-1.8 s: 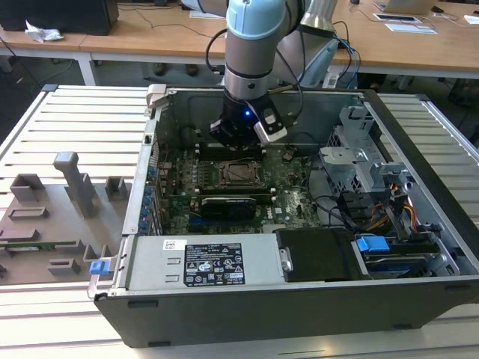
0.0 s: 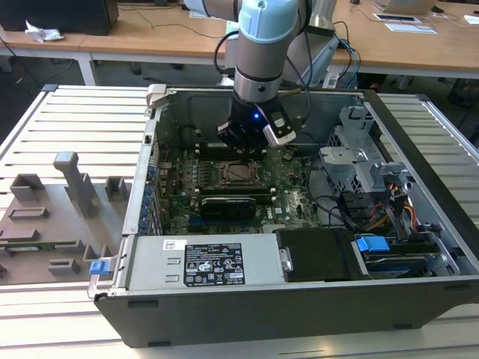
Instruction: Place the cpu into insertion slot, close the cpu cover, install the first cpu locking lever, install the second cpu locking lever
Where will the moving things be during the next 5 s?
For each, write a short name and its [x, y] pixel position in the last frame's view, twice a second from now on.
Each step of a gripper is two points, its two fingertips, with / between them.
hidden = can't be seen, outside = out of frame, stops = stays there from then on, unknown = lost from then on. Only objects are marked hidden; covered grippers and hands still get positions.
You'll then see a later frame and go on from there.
gripper: [244, 160]/[244, 160] [244, 163]/[244, 163] [244, 163]/[244, 163] [245, 160]/[244, 160] [242, 157]/[242, 157] [228, 158]/[228, 158] [227, 158]/[226, 158] [229, 157]/[228, 157] [235, 157]/[234, 157] [240, 157]/[240, 157] [244, 158]/[244, 158]

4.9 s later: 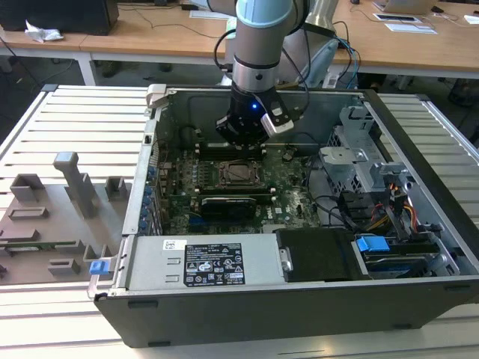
gripper: [243, 158]/[243, 158] [245, 159]/[245, 159] [245, 160]/[245, 160] [246, 162]/[245, 162] [246, 163]/[246, 163] [247, 160]/[246, 160] [248, 170]/[247, 170] [248, 174]/[248, 174] [250, 165]/[249, 165] [251, 158]/[250, 158] [251, 153]/[251, 153]

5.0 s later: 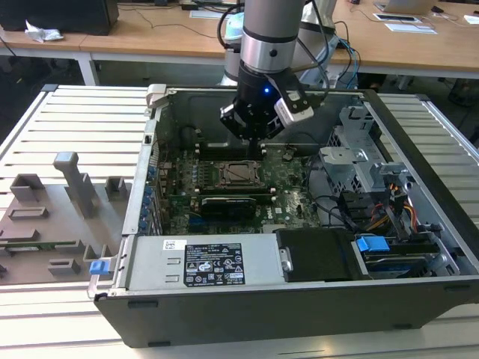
gripper: [251, 153]/[251, 153] [252, 151]/[251, 151] [252, 151]/[251, 151] [252, 151]/[251, 151] [252, 154]/[252, 154] [253, 157]/[252, 157] [253, 161]/[253, 161] [254, 163]/[253, 163] [254, 165]/[253, 165] [253, 169]/[253, 169] [252, 175]/[252, 175]

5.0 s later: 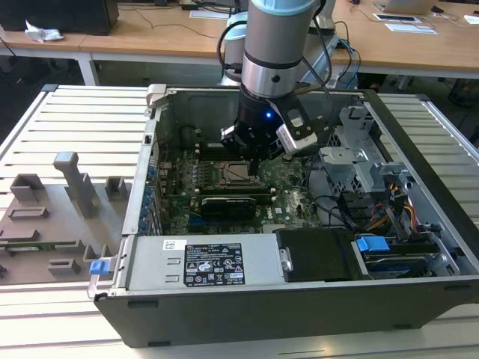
metal cpu locking lever: [242, 177] [242, 177] [242, 177] [242, 177] [242, 178] [241, 179] [241, 181] [241, 183] stops
gripper: [252, 175]/[252, 175] [252, 173]/[251, 173] [251, 167]/[251, 167] [251, 170]/[250, 170] [250, 173]/[250, 173] [249, 177]/[249, 177] [243, 179]/[242, 179] [238, 183]/[237, 183] [229, 186]/[228, 186] [222, 188]/[222, 188] [214, 186]/[214, 186]

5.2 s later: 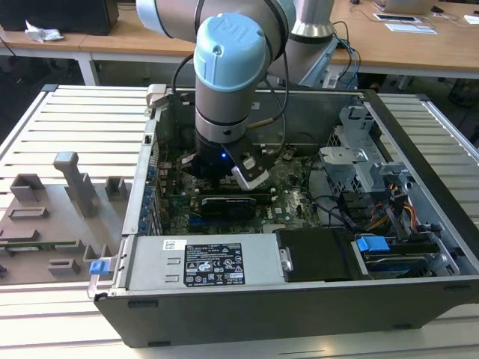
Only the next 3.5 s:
gripper: [215, 185]/[214, 185] [216, 185]/[216, 185] [216, 177]/[216, 177] [218, 180]/[218, 180] [224, 177]/[224, 177] [237, 175]/[236, 175] [239, 168]/[239, 168] [241, 156]/[240, 156]

